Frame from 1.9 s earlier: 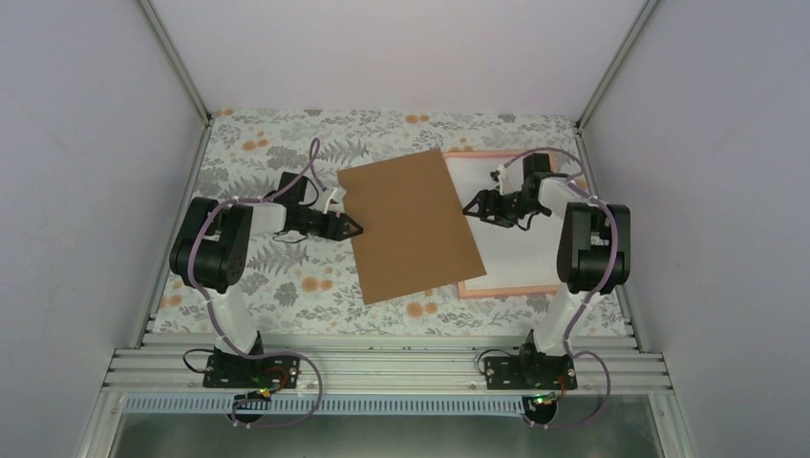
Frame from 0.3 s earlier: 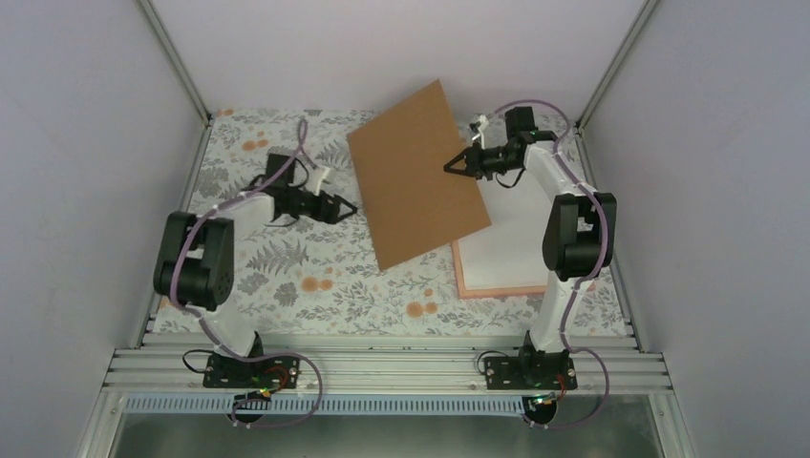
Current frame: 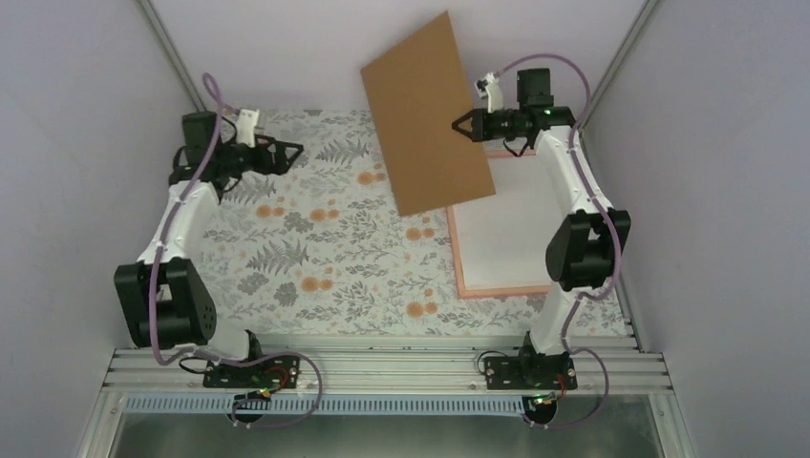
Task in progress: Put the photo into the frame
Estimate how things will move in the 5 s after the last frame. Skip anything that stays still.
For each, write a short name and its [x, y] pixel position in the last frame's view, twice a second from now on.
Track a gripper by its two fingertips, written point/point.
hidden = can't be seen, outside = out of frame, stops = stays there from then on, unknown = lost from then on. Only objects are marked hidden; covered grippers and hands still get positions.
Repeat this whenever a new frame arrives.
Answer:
brown backing board: [424, 123] [386, 51] [415, 165] [415, 208] [414, 217] [414, 223] [414, 224] [415, 225] [417, 225] [417, 222] [387, 187]
robot's left gripper: [274, 140]/[302, 148] [197, 86]/[239, 93] [251, 89]/[277, 104] [349, 145]/[354, 156] [353, 160]/[354, 169] [352, 161]/[351, 167] [358, 176]/[357, 179] [368, 185]/[367, 186] [369, 193]/[368, 193] [370, 195]/[369, 195] [338, 163]/[338, 163]
robot's right gripper: [453, 125]/[454, 125] [462, 103]/[463, 101] [462, 199]/[462, 198] [458, 232]/[458, 232] [458, 240]/[458, 240] [459, 241]/[459, 241] [458, 243]/[458, 243] [457, 243]/[457, 243] [457, 243]/[457, 243] [459, 240]/[458, 237] [478, 229]/[478, 207]

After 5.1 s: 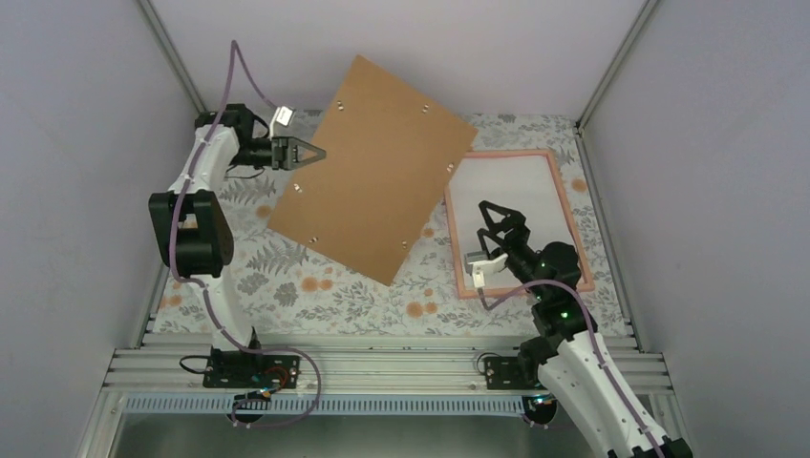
brown backing board: [372, 171] [348, 147] [350, 150] [346, 149] [341, 151] [344, 170] [385, 207] [400, 215] [409, 218] stops
pink picture frame: [510, 221] [510, 221] [510, 221] [504, 221] [488, 221] [427, 226] [416, 228] stops
robot's left gripper: [325, 154]/[325, 154] [302, 141]/[302, 141] [302, 145]/[303, 145] [302, 144]/[303, 144] [290, 145]/[290, 145] [293, 166]/[293, 165] [336, 194]/[336, 193] [357, 203]/[357, 203] [370, 204]/[370, 203] [375, 206]/[375, 206] [378, 206]/[378, 205]
robot's right gripper: [480, 229]/[484, 203] [493, 182]/[521, 147] [550, 205]/[579, 203] [556, 216]/[582, 223] [531, 209]/[550, 218] [476, 216]/[488, 229] [478, 214]/[490, 224] [485, 214]/[495, 224] stops

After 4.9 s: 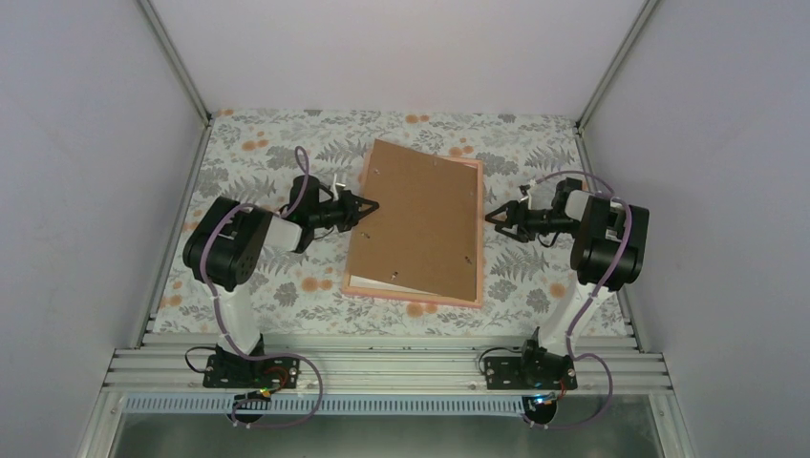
brown backing board: [415, 219] [416, 219] [420, 218] [420, 216] [424, 213] [424, 213] [422, 218] [419, 218] [397, 219] stops
pink picture frame: [416, 228] [417, 228] [420, 225] [420, 225] [421, 219] [421, 219] [421, 219] [419, 218] [397, 219] stops
robot's left gripper: [377, 206]/[378, 206] [378, 206]/[379, 206] [382, 204]/[382, 204] [382, 203]/[383, 202] [386, 199]/[391, 195] [381, 197]/[412, 195] [368, 194]/[400, 201] [325, 182]/[356, 188] [303, 191]/[330, 201] [303, 199]/[325, 210] [319, 216]/[334, 231]
robot's right gripper: [487, 218]/[497, 228] [487, 218]/[497, 229] [486, 221]/[495, 231] [484, 232]/[489, 238] [484, 232]/[488, 237] [484, 228]/[490, 235] [488, 219]/[497, 226] [480, 210]/[489, 215] [452, 206]/[461, 209] [442, 197]/[455, 194] [387, 214]/[395, 210]

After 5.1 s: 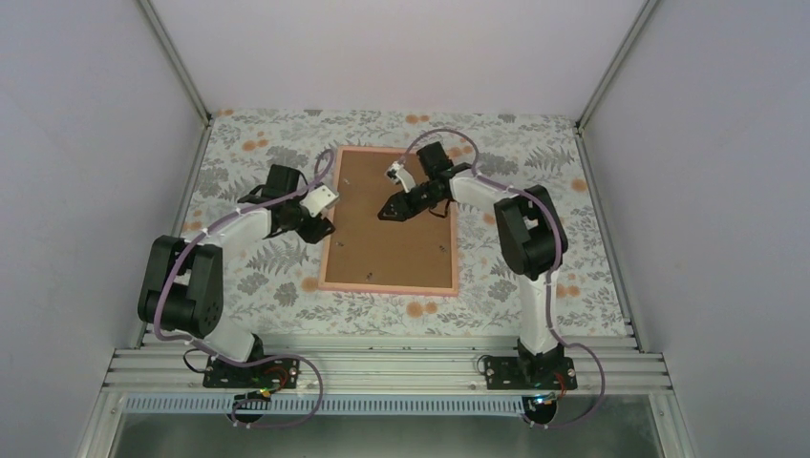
robot's left gripper: [320, 216]/[333, 230] [336, 223]/[346, 236] [335, 227]/[343, 241] [332, 228]/[336, 245] [329, 226]/[333, 242] [323, 160]/[340, 175] [332, 159]/[351, 171] [336, 166]/[354, 179] [331, 169]/[346, 182] [327, 168]/[340, 181] [328, 150]/[343, 166]
robot's right gripper: [379, 217]/[386, 213] [379, 226]/[385, 224] [380, 227]/[385, 225] [381, 228]/[386, 225] [382, 229]/[387, 226] [383, 225]/[389, 222] [372, 194]/[380, 191] stops

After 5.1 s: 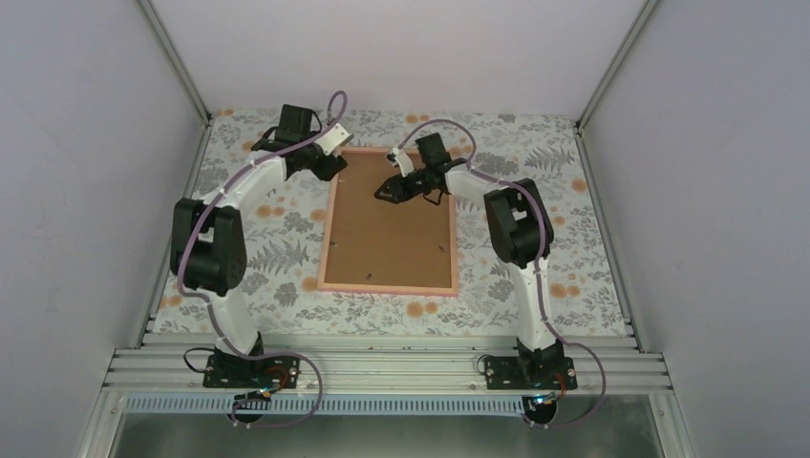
brown backing board: [391, 219] [391, 219] [391, 219] [391, 219] [391, 219] [391, 219] [391, 219] [391, 219] [391, 219] [386, 226] [377, 238]
pink picture frame: [391, 219] [391, 219] [391, 219] [391, 219] [391, 219] [391, 219] [391, 219] [391, 219] [391, 219] [386, 226] [377, 238]
robot's left gripper: [331, 150]/[346, 166] [403, 210]/[406, 229] [430, 242]/[432, 254] [439, 240]/[441, 251] [446, 237]/[448, 247] [438, 232]/[441, 243] [426, 193]/[430, 204] [421, 192]/[426, 202] [409, 187]/[415, 197] [403, 183]/[409, 194] [402, 186]/[408, 197]
robot's right gripper: [376, 195]/[384, 191] [422, 181]/[431, 179] [423, 200]/[430, 199] [424, 201]/[430, 200] [424, 201]/[430, 200] [424, 199]/[430, 199] [428, 154]/[436, 153] [426, 152]/[436, 151] [422, 142]/[435, 140] [422, 148]/[432, 148] [421, 167]/[429, 167]

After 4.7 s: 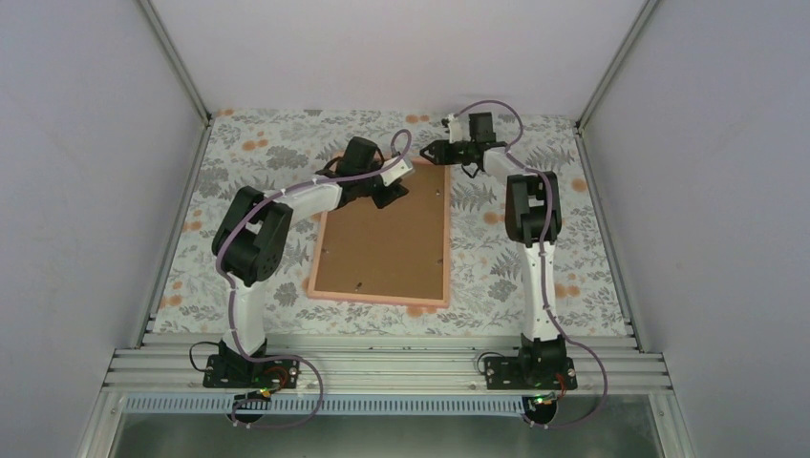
brown backing board: [383, 229] [372, 244] stops
pink picture frame: [383, 229] [372, 244] stops
robot's left gripper: [401, 181]/[407, 192] [407, 192]/[412, 203] [417, 206]/[421, 217] [425, 211]/[428, 222] [433, 213]/[435, 224] [433, 219]/[434, 225] [427, 217]/[428, 224] [428, 208]/[428, 209] [436, 212]/[436, 213] [438, 218]/[438, 218] [428, 214]/[429, 218]
robot's right gripper: [421, 156]/[429, 156] [421, 174]/[429, 174] [414, 179]/[421, 179] [416, 194]/[420, 195] stops

